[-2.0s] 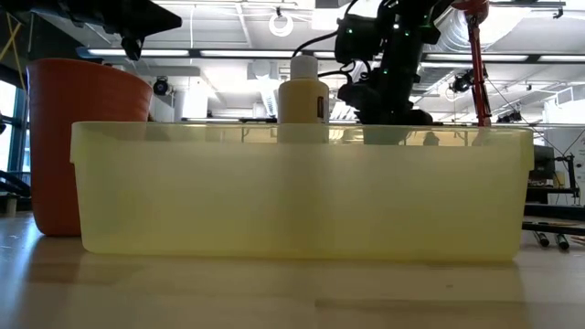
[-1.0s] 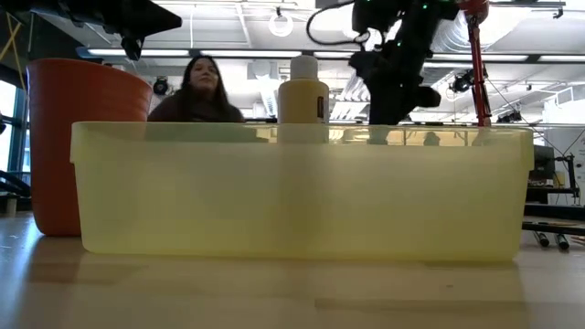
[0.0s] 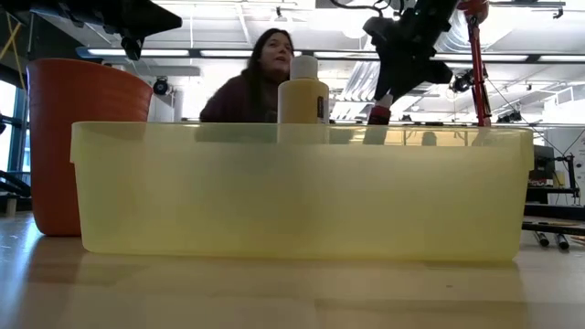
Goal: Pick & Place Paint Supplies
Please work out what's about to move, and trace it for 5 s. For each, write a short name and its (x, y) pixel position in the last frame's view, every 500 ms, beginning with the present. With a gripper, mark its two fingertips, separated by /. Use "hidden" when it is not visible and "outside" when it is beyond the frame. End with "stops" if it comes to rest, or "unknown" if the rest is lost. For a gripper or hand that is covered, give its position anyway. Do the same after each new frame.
red paint bottle: (378, 123) (377, 122) (358, 82) (358, 58) (368, 50) (372, 56) (378, 55) (384, 56) (383, 94) (364, 115) (358, 122)
robot's right gripper: (379, 98)/(386, 103) (378, 94)/(385, 99) (363, 47)/(369, 55) (368, 23)/(374, 35) (377, 15)/(383, 29) (379, 20)/(385, 35) (388, 19)/(394, 33) (391, 16)/(398, 32) (385, 63)/(393, 75) (360, 80)/(369, 90) (353, 83)/(362, 94)

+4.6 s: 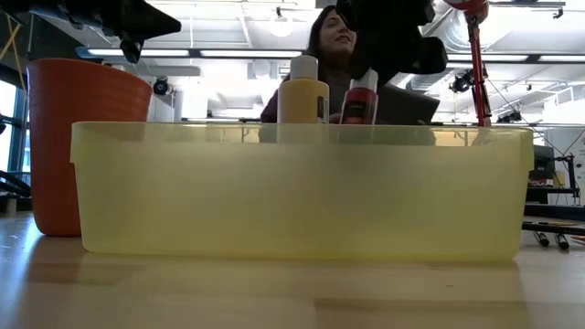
red paint bottle: (359, 118) (358, 122) (358, 131) (364, 156) (366, 166) (366, 173) (367, 179) stops
robot's right gripper: (356, 80)/(365, 91) (352, 83)/(362, 94) (356, 86)/(365, 96) (358, 114)/(367, 123) (357, 137)/(367, 143) (358, 135)/(377, 148) (357, 113)/(377, 133) (367, 34)/(380, 74) (378, 44)/(385, 60) (439, 81)/(444, 84) (427, 80)/(432, 83)

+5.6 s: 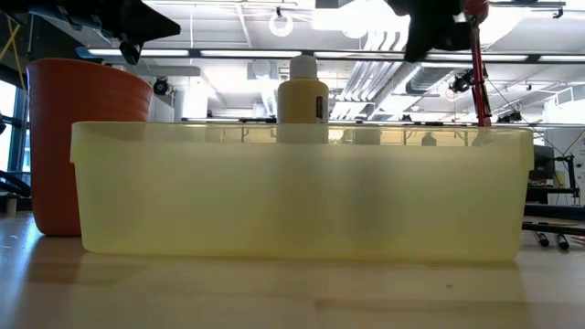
robot's left gripper: (183, 32)/(183, 32) (182, 32)/(182, 32) (183, 33)/(183, 33) (183, 37)/(183, 37) (183, 37)/(183, 37) (183, 37)/(183, 37) (181, 47)/(181, 47) stops
robot's right gripper: (409, 62)/(410, 63) (413, 114)/(413, 114) (432, 121)/(439, 127) (416, 128)/(434, 138) (421, 134)/(439, 143) (397, 72)/(413, 86) (391, 68)/(408, 82) (386, 83)/(401, 96) (376, 76)/(386, 90) (389, 100)/(405, 109) (388, 96)/(404, 108)

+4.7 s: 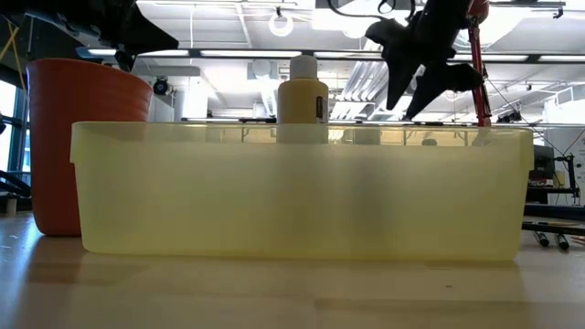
robot's right gripper: (390, 109)/(407, 118) (397, 95)/(414, 107) (421, 117)/(438, 123) (413, 152)/(430, 153) (420, 155)/(438, 157) (414, 152)/(431, 155) (391, 170)/(408, 173) (373, 202)/(390, 204) (356, 206)/(372, 209) (362, 213)/(371, 214) (379, 173)/(388, 176)

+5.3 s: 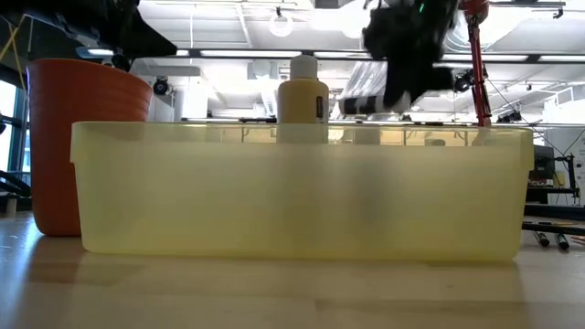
white paint bottle: (374, 104) (398, 48) (417, 26) (413, 21) (410, 17) (414, 16) (416, 15) (414, 12) stops
robot's left gripper: (179, 53)/(179, 53) (223, 16)/(219, 0) (299, 9)/outside (335, 8)/outside (346, 10)/outside (352, 9)/outside (353, 8)/outside (355, 30)/(351, 7) (379, 22)/outside (377, 25)/outside (382, 10)/outside
robot's right gripper: (389, 107)/(395, 113) (424, 54)/(425, 61) (452, 34)/(447, 43) (442, 25)/(439, 34) (439, 26)/(437, 35) (443, 25)/(442, 34) (449, 22)/(446, 32) (444, 18)/(440, 30) stops

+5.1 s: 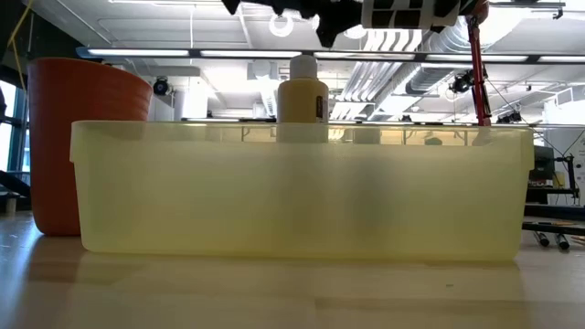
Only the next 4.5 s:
white paint bottle: (410, 12) (408, 12) (405, 10) (405, 10) (405, 9) (392, 3) (384, 0) stops
robot's left gripper: (387, 12)/outside (388, 19)/outside (386, 24)/outside (386, 18)/(386, 1) (387, 17)/outside (387, 10)/outside outside outside outside outside
robot's right gripper: (440, 20)/(437, 31) (439, 20)/(436, 31) (435, 18)/(432, 29) (435, 18)/(432, 29) (447, 7)/(437, 36) outside outside outside outside/(485, 13) outside

